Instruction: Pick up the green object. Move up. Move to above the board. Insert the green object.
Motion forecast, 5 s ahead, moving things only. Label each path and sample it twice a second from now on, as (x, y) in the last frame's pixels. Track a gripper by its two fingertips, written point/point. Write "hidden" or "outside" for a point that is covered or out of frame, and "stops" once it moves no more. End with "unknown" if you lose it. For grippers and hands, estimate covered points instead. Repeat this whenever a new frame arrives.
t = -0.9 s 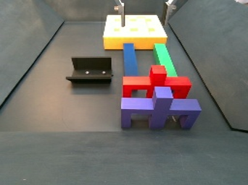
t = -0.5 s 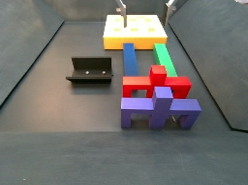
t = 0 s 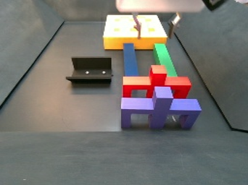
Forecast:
green bar: (165, 64) (165, 64) (166, 64) (167, 64) (168, 64) (169, 64) (170, 64) (172, 57) (178, 35) (193, 1) hidden
gripper: (139, 37)/(168, 37) (147, 48)/(173, 48) (155, 59)/(180, 57) (157, 63)/(182, 62) (164, 63)/(175, 62) (164, 63)/(176, 63) (162, 64)/(174, 64) (161, 63)/(173, 63) (166, 35)/(180, 35) outside outside

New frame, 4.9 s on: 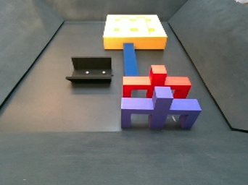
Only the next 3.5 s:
green bar: hidden hidden hidden hidden (131, 1) (136, 8) (140, 15) (144, 20)
gripper: outside outside outside outside outside (133, 7)/(143, 7) (136, 15)/(145, 14) (138, 20)/(147, 19)

